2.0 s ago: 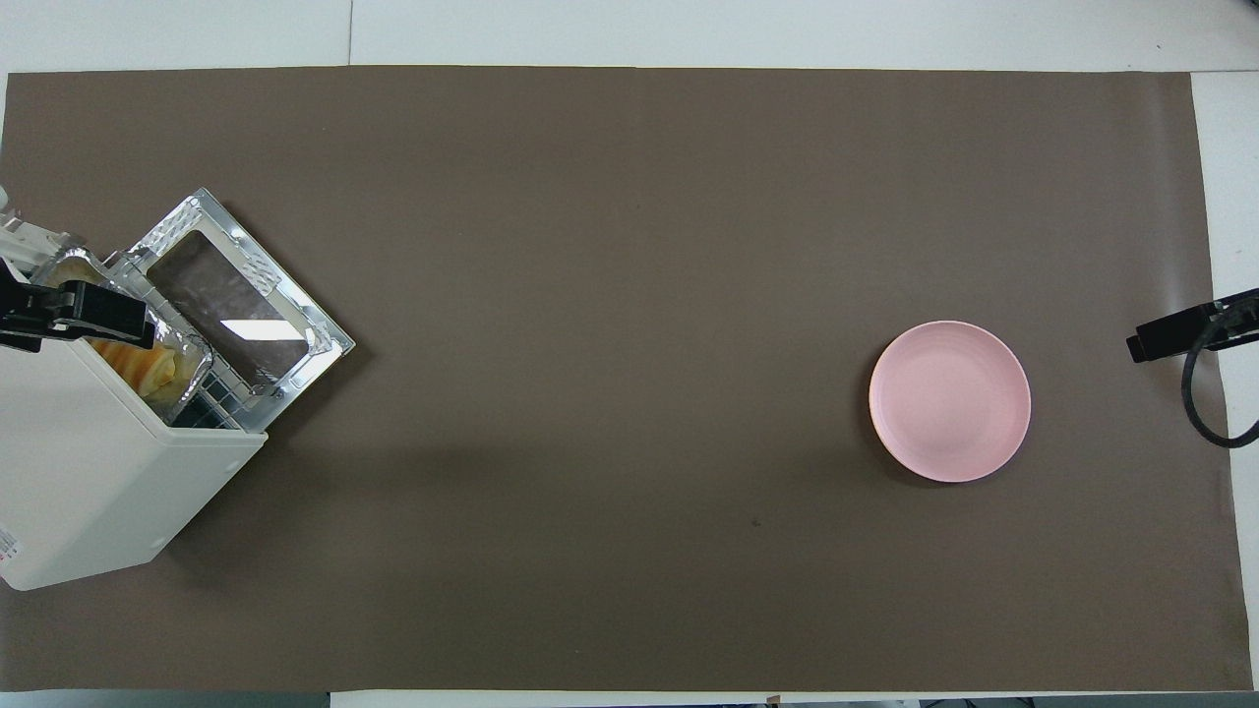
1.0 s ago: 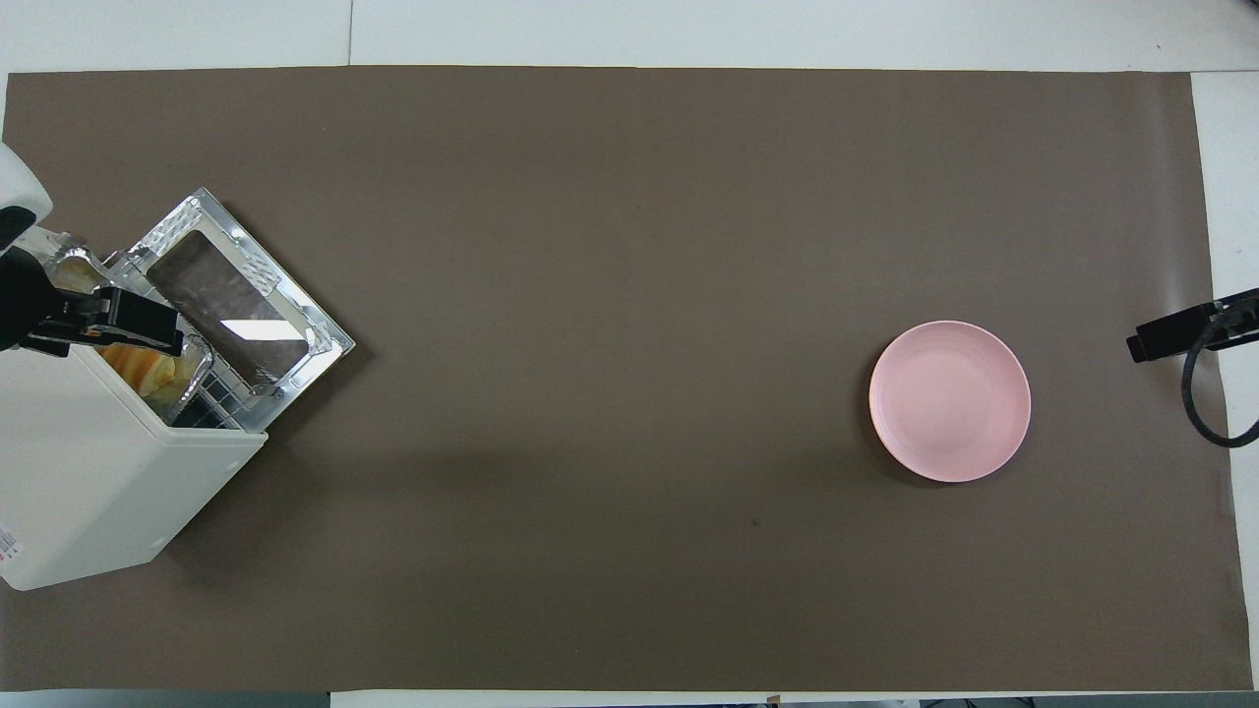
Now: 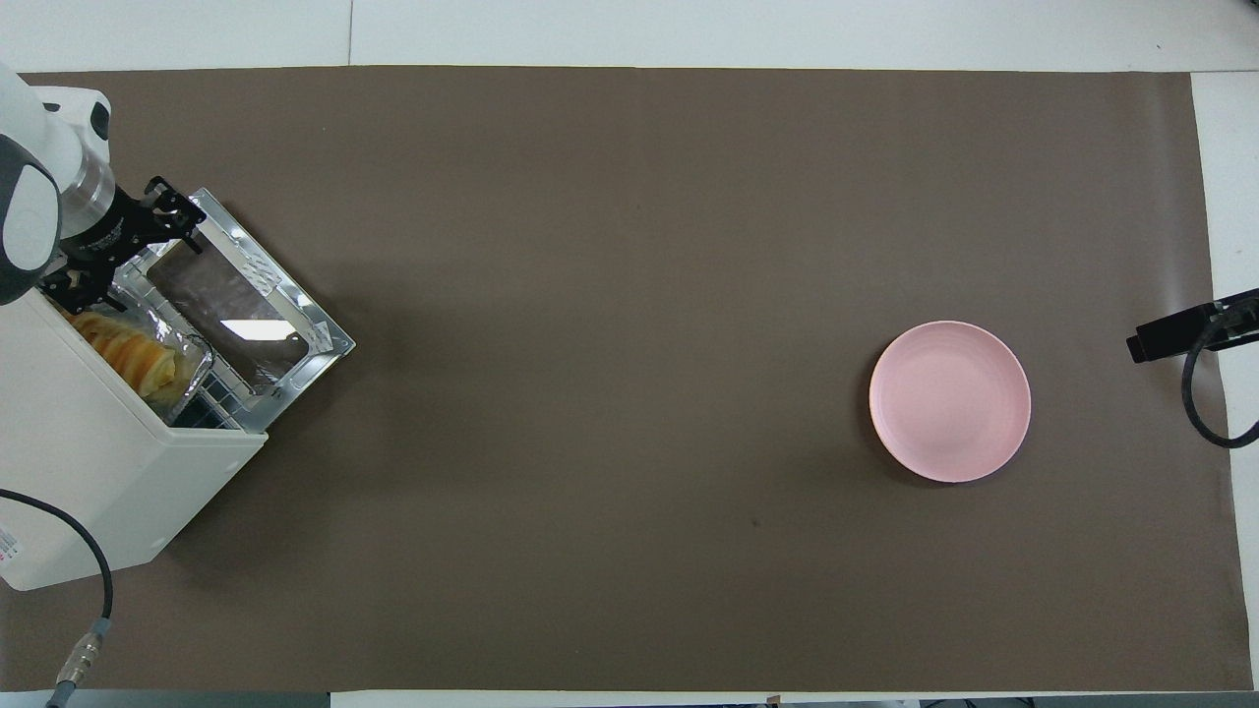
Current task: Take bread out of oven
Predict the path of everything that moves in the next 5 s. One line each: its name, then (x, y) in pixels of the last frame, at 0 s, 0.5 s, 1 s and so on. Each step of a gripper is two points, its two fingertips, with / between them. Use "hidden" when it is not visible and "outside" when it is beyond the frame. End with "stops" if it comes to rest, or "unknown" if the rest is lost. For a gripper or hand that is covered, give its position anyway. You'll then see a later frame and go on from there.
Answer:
foil tray: (122, 332) (129, 334) (150, 323) (243, 283) (399, 289) (540, 330) (603, 353) stops
golden bread roll: (122, 346) (133, 350) (152, 334) (187, 285) hidden (598, 338) stops
robot's left gripper: (183, 263)/(112, 314) (212, 282)/(148, 330) (201, 299)/(190, 307) (355, 243)/(353, 244) (627, 321)/(626, 321) (655, 363)/(652, 363) (541, 287)/(479, 304) (105, 309)/(9, 330) (107, 375)/outside (109, 392)/(4, 398) (129, 384)/(26, 387)
robot's right gripper: (1242, 326)/(1140, 348) (1242, 326)/(1141, 348) (1242, 326)/(1140, 348) (1242, 326)/(1140, 348) (1253, 327)/(1151, 348) (1257, 328)/(1155, 348) (1252, 326)/(1148, 344) (1087, 306)/(983, 315) (870, 275)/(782, 278) (761, 279)/(682, 279) (704, 289)/(631, 287)

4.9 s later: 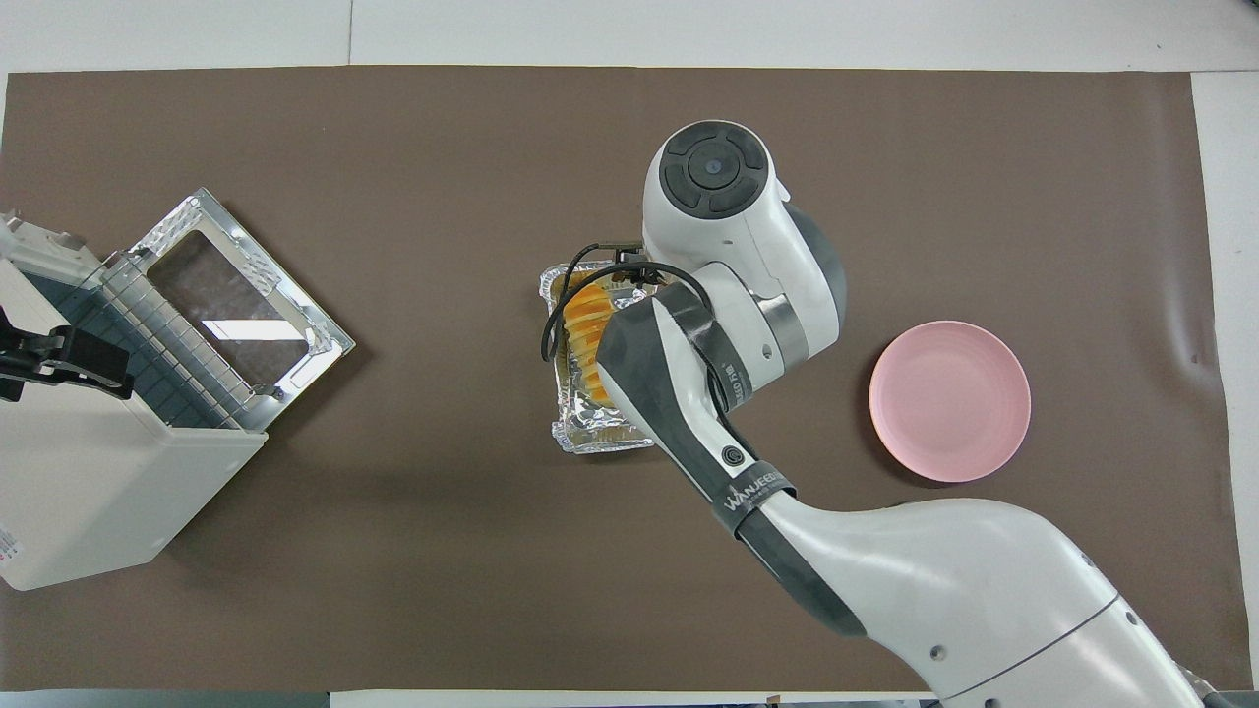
foil tray: (604, 356) (604, 356) (604, 356) (600, 353) (623, 315) (759, 244) (913, 209) (906, 198) stops
golden bread roll: (598, 342) (598, 342) (598, 342) (593, 341) (617, 307) (751, 237) (895, 203) (888, 192) stops
robot's left gripper: (127, 384)/(24, 387) (141, 382)/(38, 383) (155, 376)/(51, 374) (153, 373)/(49, 371) (141, 371)/(37, 371) stops
robot's right gripper: (705, 287)/(632, 285) (706, 305)/(637, 308) (692, 314)/(640, 319) (640, 327)/(638, 327) (652, 314)/(651, 314) (851, 202)/(850, 202) (961, 191)/(960, 191) (952, 180)/(951, 180) (966, 184)/(936, 184) (965, 177)/(894, 184) (941, 180)/(870, 189)

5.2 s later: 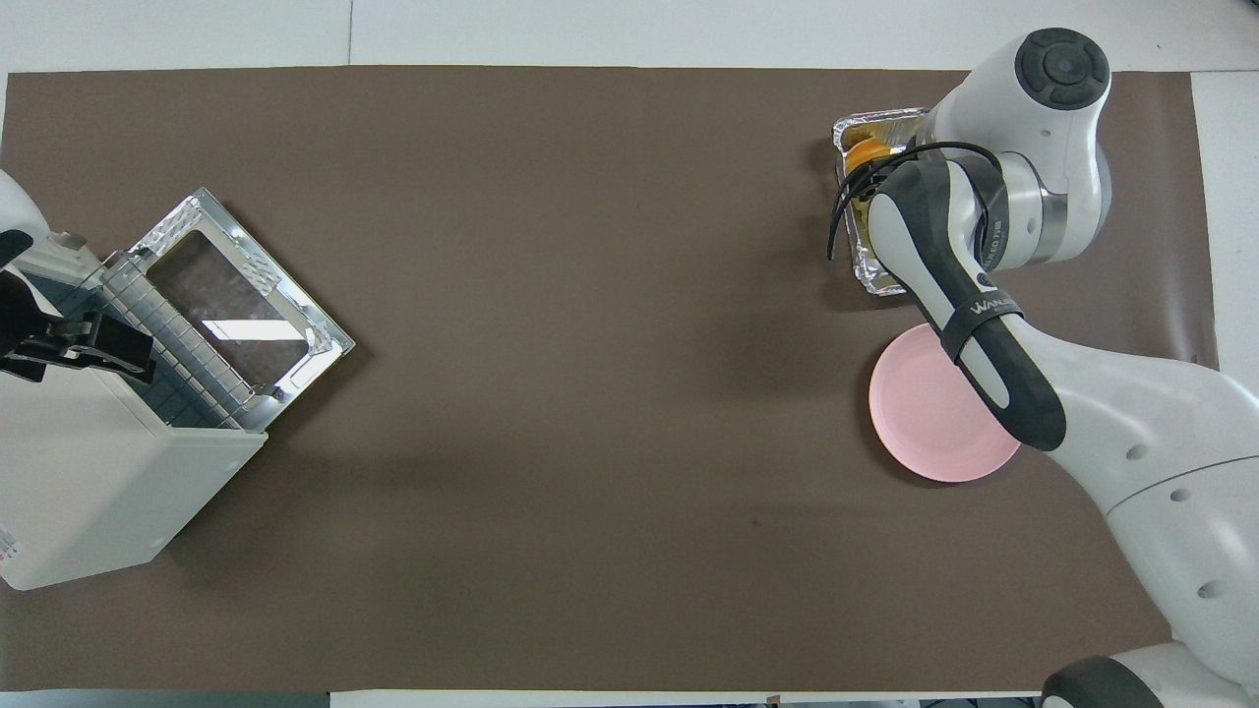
golden bread roll: (883, 195) (883, 195) (890, 194) (901, 193) (943, 230) (954, 319) (937, 382) (930, 396) (928, 398) (917, 401) (917, 401)
robot's right gripper: (935, 183)/(865, 193) (930, 191)/(862, 200) (917, 195)/(877, 200) (914, 197)/(905, 198) (956, 223)/(947, 224) (970, 325)/(961, 326) (942, 391)/(934, 392) (937, 401)/(929, 401) (954, 401)/(914, 404) (1000, 387)/(924, 392) (1072, 343)/(982, 353)

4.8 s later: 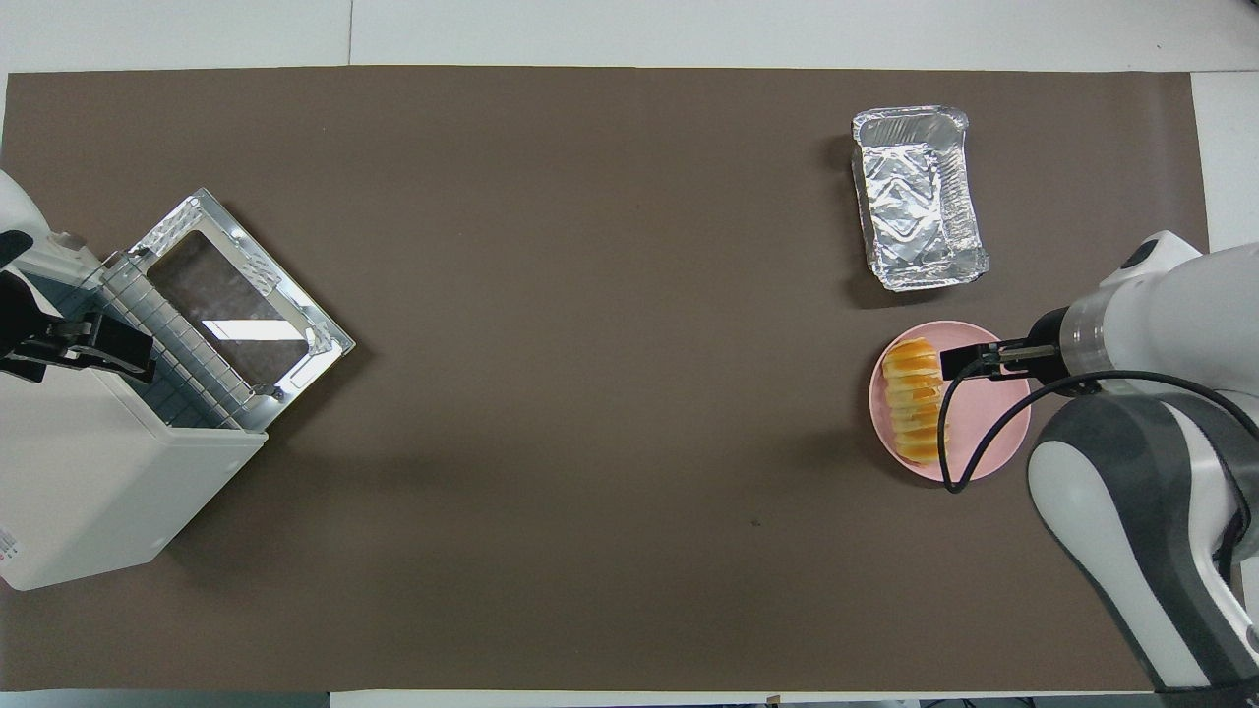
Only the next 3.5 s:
robot's right gripper: (1043, 358)/(957, 364) (1138, 330)/(1044, 346) (1202, 347)/(1100, 368) (1228, 329)/(1122, 348) (1237, 330)/(1131, 348) (1238, 329)/(1131, 347) (1244, 330)/(1136, 347) (1248, 332)/(1140, 349)

